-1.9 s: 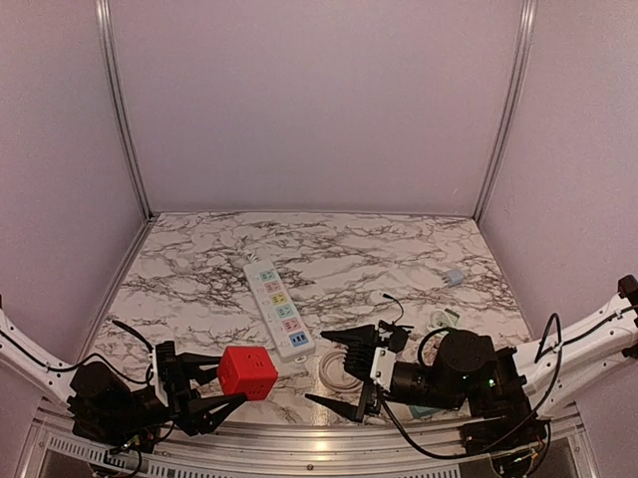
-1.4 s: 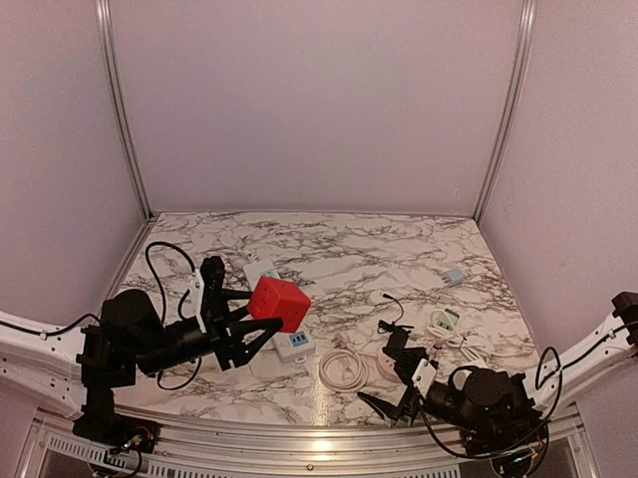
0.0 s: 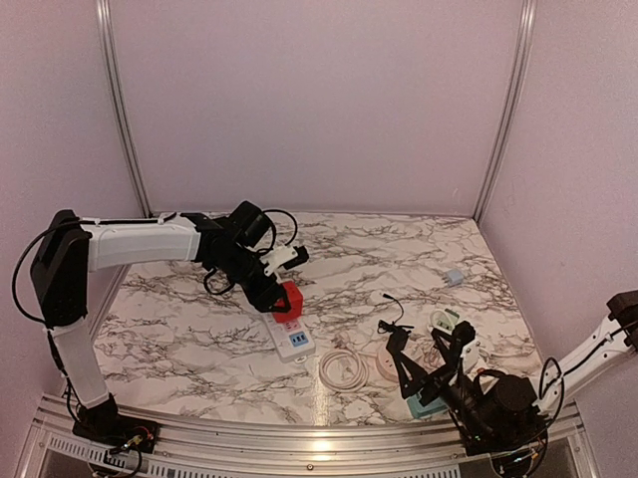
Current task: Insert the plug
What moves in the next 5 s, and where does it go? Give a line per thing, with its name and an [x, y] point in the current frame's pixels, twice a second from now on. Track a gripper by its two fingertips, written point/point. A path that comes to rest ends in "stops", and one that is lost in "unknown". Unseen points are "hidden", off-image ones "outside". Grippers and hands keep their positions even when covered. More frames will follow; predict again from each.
red cube plug adapter: [286, 302] [285, 301] [289, 295] [288, 304] [291, 309] [293, 310] [301, 310] [308, 308] [313, 305] [330, 296] [331, 299]
white power strip: [279, 309] [279, 309] [279, 309] [279, 309] [279, 309] [281, 308] [286, 308] [291, 306] [295, 304] [309, 296] [313, 296]
black power adapter: [397, 340] [397, 340] [397, 340] [397, 340] [397, 340] [397, 340] [397, 340] [397, 340] [399, 341] [408, 344] [410, 345]
robot's left gripper: [276, 292]/[286, 308] [274, 292]/[284, 306] [277, 285]/[288, 300] [277, 294]/[288, 308] [279, 302]/[290, 315] [282, 302]/[294, 315] [288, 306]/[301, 321] [296, 303]/[310, 318] [299, 302]/[313, 316] [315, 297]/[329, 310] [315, 303]/[329, 318]
robot's right gripper: [394, 353]/[432, 334] [419, 334]/[450, 327] [416, 340]/[449, 332] [413, 343]/[448, 334] stops

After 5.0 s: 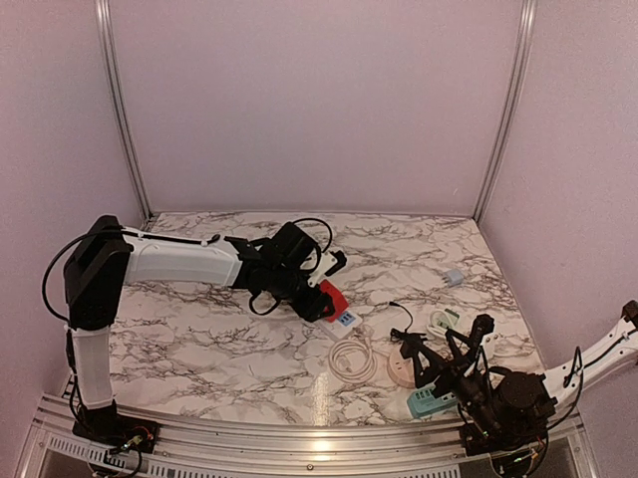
red cube plug adapter: [331, 300] [322, 313] [311, 327] stops
white power strip: [313, 296] [308, 306] [303, 320] stops
coiled pale cable: [352, 361] [355, 371] [357, 380] stops
robot's left gripper: [313, 304]/[327, 319] [307, 310]/[321, 327] [291, 327]/[304, 346] [292, 326]/[305, 344] [290, 326]/[304, 346] [289, 333]/[301, 351] [292, 329]/[305, 350] [281, 335]/[298, 363] [275, 319]/[297, 351] [275, 312]/[298, 345] [275, 319]/[297, 355]

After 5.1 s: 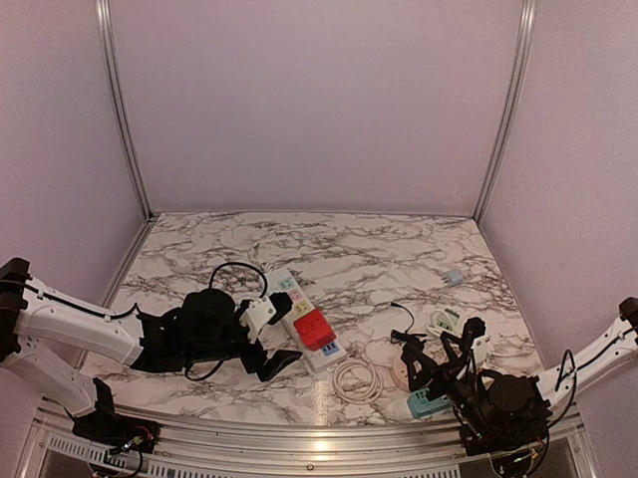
red cube plug adapter: [314, 330] [314, 330] [314, 330] [314, 329] [315, 327] [317, 321] [320, 317] [319, 318] [316, 324] [316, 340] [318, 361]
coiled pale cable: [357, 380] [357, 380] [357, 380] [357, 380] [357, 380] [357, 380] [357, 380] [357, 381] [358, 381] [361, 385] [365, 391]
robot's left gripper: [277, 318]/[299, 355] [288, 320]/[308, 360] [287, 311]/[305, 350] [302, 310]/[316, 344] [304, 315]/[315, 337] [307, 310]/[321, 330] [309, 307]/[324, 325] [303, 311]/[318, 329] [303, 316]/[318, 334] [301, 321]/[315, 338] [310, 342]/[319, 366]

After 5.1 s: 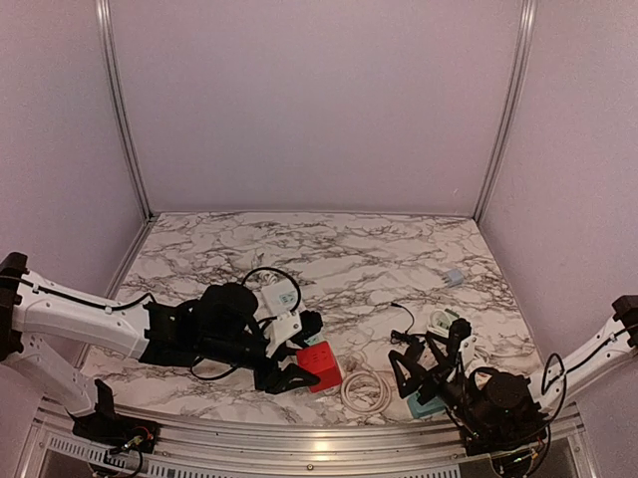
red cube plug adapter: [319, 366] [313, 386] [308, 406] [315, 420] [321, 434] [334, 427] [346, 416] [347, 417] [342, 416] [334, 419] [336, 417]
robot's left gripper: [310, 352]/[316, 378] [299, 376]/[301, 407] [304, 391]/[302, 423] [321, 416]/[314, 450] [324, 423]/[316, 457] [324, 398]/[317, 456] [325, 390]/[320, 451] [319, 373]/[324, 431] [319, 370]/[325, 428] [320, 388]/[329, 438] [313, 385]/[322, 435]
robot's right gripper: [391, 353]/[426, 336] [345, 423]/[365, 378] [358, 445]/[359, 389] [344, 474]/[333, 419] [334, 465]/[329, 423] [333, 450]/[332, 424] [359, 439]/[353, 413] [357, 435]/[353, 409] [353, 438]/[351, 413] [337, 440]/[338, 417] [329, 439]/[331, 415]

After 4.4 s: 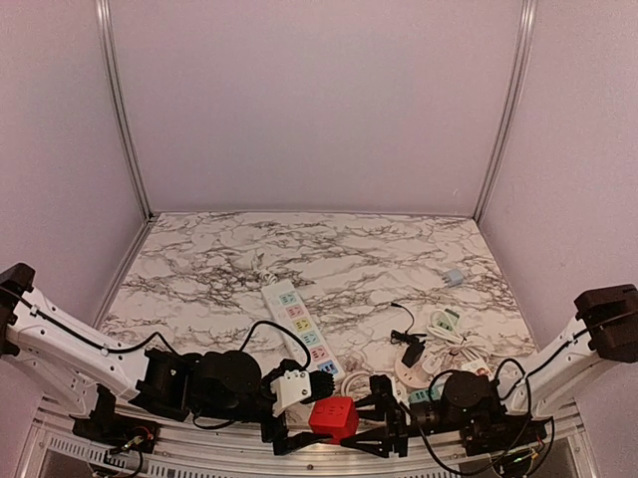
red cube plug adapter: [334, 419] [335, 417] [337, 415] [342, 414] [341, 391] [327, 329] [314, 307] [316, 335] stops
robot's left gripper: [321, 385]/[330, 436] [315, 388]/[324, 438] [312, 377]/[319, 429] [340, 381]/[335, 435] [347, 396]/[342, 427] [308, 297]/[320, 316] [305, 303]/[319, 318] [306, 328]/[319, 344] [303, 330]/[319, 346] [308, 329]/[324, 345] [307, 336]/[324, 352]
robot's right gripper: [341, 439]/[341, 415] [330, 440]/[332, 417] [341, 437]/[340, 412] [352, 440]/[348, 412] [357, 435]/[355, 407] [372, 388]/[388, 353] [386, 368]/[403, 339] [374, 379]/[396, 349] stops

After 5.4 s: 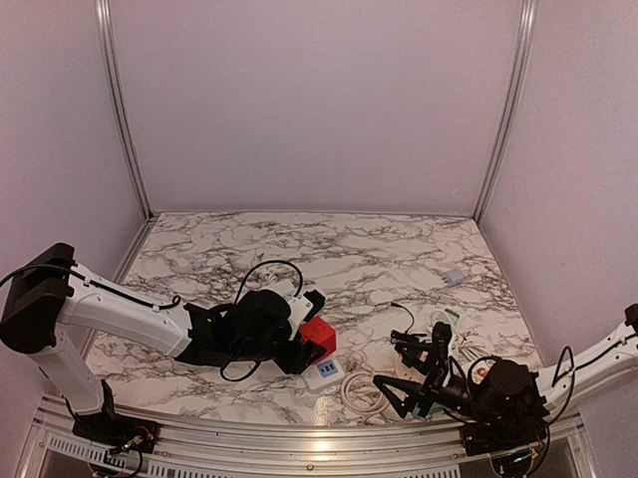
red cube plug adapter: [317, 340] [318, 338] [318, 337] [318, 337] [318, 337] [318, 338] [324, 337] [332, 335] [339, 335] [345, 331] [346, 331]
white power strip: [303, 334] [303, 334] [303, 334] [303, 334] [303, 334] [304, 333] [308, 332] [315, 330] [318, 330] stops
coiled pale cable: [366, 392] [366, 392] [366, 392] [366, 392] [366, 392] [366, 393] [369, 393] [377, 390] [382, 388] stops
round pink socket: [416, 372] [416, 372] [416, 372] [416, 372] [416, 372] [416, 372] [417, 373] [423, 374] [427, 374] stops
black power adapter: [413, 351] [413, 351] [413, 351] [413, 351] [413, 351] [413, 351] [414, 351] [420, 352] [424, 353] stops
robot's left gripper: [303, 333]/[321, 349] [303, 331]/[321, 348] [306, 332]/[323, 349] [305, 332]/[323, 348] [306, 333]/[322, 350] [309, 332]/[323, 349] [312, 333]/[326, 350] [321, 331]/[337, 347] [323, 335]/[340, 352] [330, 333]/[346, 350] [331, 333]/[347, 350]

